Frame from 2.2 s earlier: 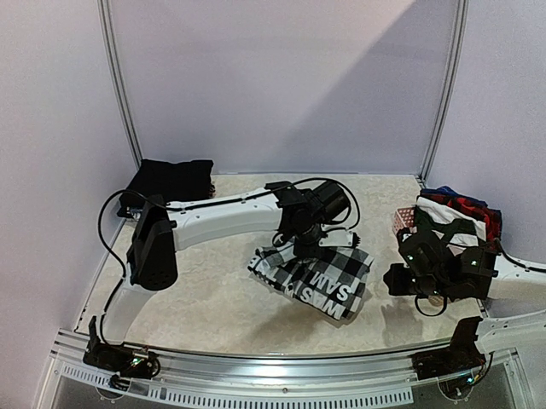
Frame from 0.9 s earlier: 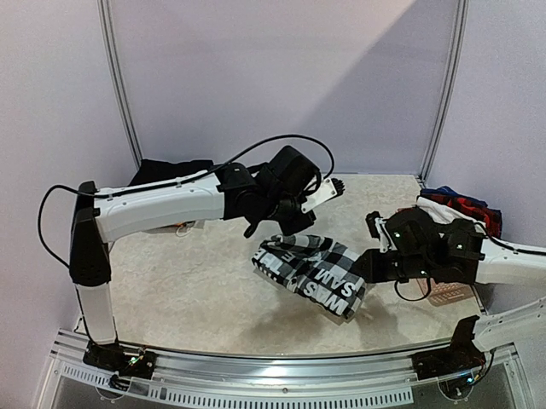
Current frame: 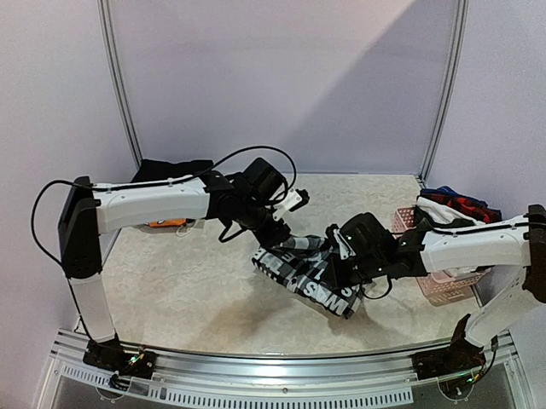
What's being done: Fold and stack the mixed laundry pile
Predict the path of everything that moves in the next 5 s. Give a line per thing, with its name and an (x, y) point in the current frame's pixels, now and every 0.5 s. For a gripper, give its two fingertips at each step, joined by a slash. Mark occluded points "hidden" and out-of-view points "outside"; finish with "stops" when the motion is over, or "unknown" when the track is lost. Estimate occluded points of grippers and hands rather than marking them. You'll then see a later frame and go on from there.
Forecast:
black-and-white checkered shirt with lettering: (316, 275) (316, 275) (316, 273) (316, 270) (316, 270) (316, 270) (317, 271) (322, 272) (328, 272) stops
robot's left gripper: (277, 227)/(287, 239) (284, 256)/(290, 267) (287, 237)/(294, 250) (275, 206)/(289, 219) (255, 199)/(275, 213) (264, 226)/(281, 237) (268, 245)/(283, 253) (267, 261)/(280, 268) (269, 257)/(285, 267) (307, 262)/(323, 275) (352, 290)/(364, 304)
robot's right gripper: (321, 278)/(325, 277) (324, 279)/(327, 278) (331, 288)/(334, 287) (335, 287)/(338, 287) (306, 246)/(309, 246) (293, 227)/(295, 227) (296, 232)/(298, 232) (296, 236)/(298, 237) (296, 222)/(302, 223) (345, 245)/(354, 245) (366, 255)/(373, 255)

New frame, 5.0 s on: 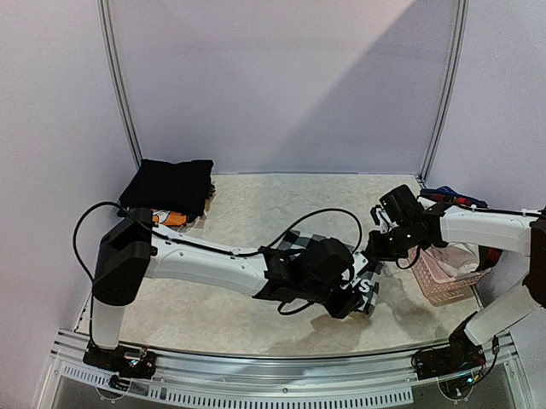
black-and-white checkered shirt with lettering: (328, 272) (327, 271) (325, 271) (325, 271) (323, 271) (319, 273) (318, 273) (322, 277) (329, 283) stops
robot's left gripper: (349, 289)/(362, 303) (361, 303)/(372, 316) (358, 310)/(368, 322) (354, 288)/(366, 300) (345, 291)/(358, 301) (324, 266)/(351, 285) (256, 243)/(280, 254) (230, 258)/(253, 267) (235, 257)/(258, 265) (257, 266)/(280, 269) (270, 284)/(291, 282)
robot's right gripper: (365, 254)/(372, 255) (371, 261)/(378, 261) (372, 263)/(378, 263) (372, 262)/(378, 262) (368, 259)/(374, 260) (352, 227)/(357, 228) (313, 244)/(319, 243) (286, 281)/(291, 280) (312, 304)/(318, 302) (329, 301)/(337, 298) (337, 290)/(346, 288)

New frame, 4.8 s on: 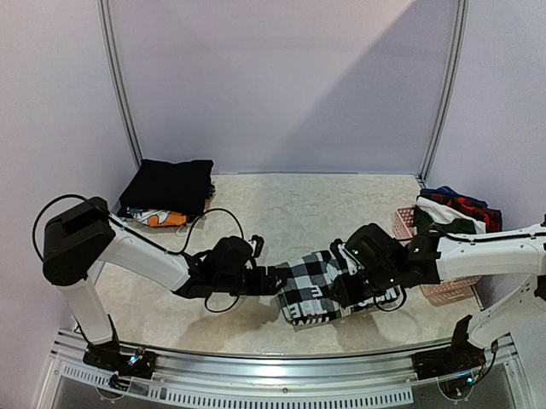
black-and-white checkered shirt with lettering: (333, 285) (331, 284) (327, 279) (319, 274) (303, 263) (267, 242) (233, 215) (213, 197) (200, 182) (188, 180) (177, 180)
robot's left gripper: (264, 282)/(286, 281) (284, 286)/(303, 283) (296, 286)/(303, 284) (291, 280)/(293, 280) (272, 255)/(274, 256) (238, 224)/(240, 225) (212, 195)/(214, 196) (196, 176)/(198, 177) (187, 160)/(189, 162) (170, 145)/(172, 147) (159, 158)/(160, 160)
robot's right gripper: (330, 296)/(339, 293) (369, 285)/(379, 284) (354, 283)/(363, 283) (356, 287)/(365, 287) (369, 283)/(378, 283) stops

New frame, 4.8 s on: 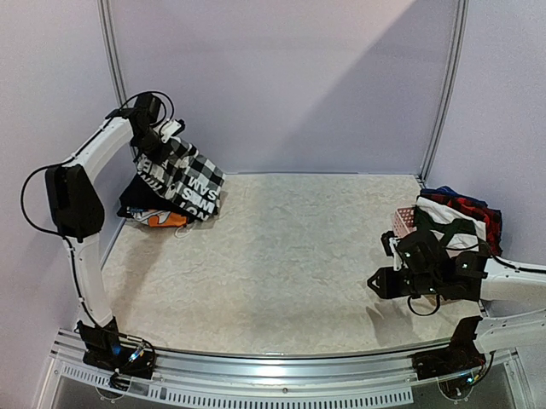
black-and-white checkered shirt with lettering: (180, 179) (172, 182) stops
robot's left gripper: (163, 158)/(165, 159) (150, 167)/(151, 168) (145, 169)/(147, 170) (122, 157)/(143, 171) (106, 127)/(132, 125) (136, 179)/(152, 173) (127, 190)/(141, 181) (122, 176)/(138, 168) (164, 162)/(176, 160) (171, 166)/(181, 164) (162, 150)/(179, 147)
robot's right gripper: (369, 282)/(377, 281) (368, 284)/(376, 283) (367, 285)/(375, 284) (366, 285)/(374, 284) (366, 285)/(374, 284) (365, 286)/(374, 285) (365, 287)/(375, 286) (361, 279)/(371, 278) (360, 276)/(369, 275) (363, 279)/(372, 278) (363, 274)/(372, 273)

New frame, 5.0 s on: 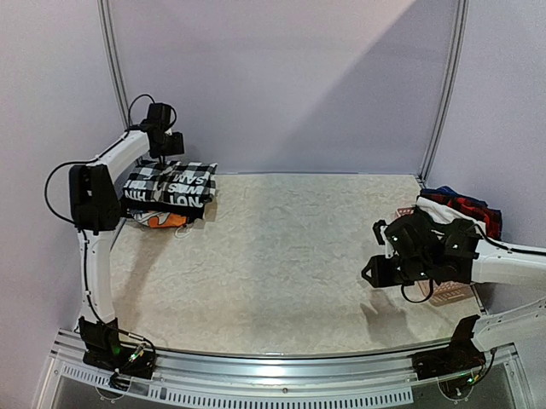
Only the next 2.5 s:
robot's left gripper: (162, 150)/(179, 147) (149, 130)/(173, 125) (143, 175)/(175, 171) (142, 219)/(173, 218) (122, 229)/(152, 228) (121, 236)/(150, 238)
robot's right gripper: (363, 274)/(372, 273) (357, 252)/(368, 251) (360, 242)/(382, 239) (363, 234)/(393, 231) (376, 237)/(401, 232) (374, 237)/(400, 230)

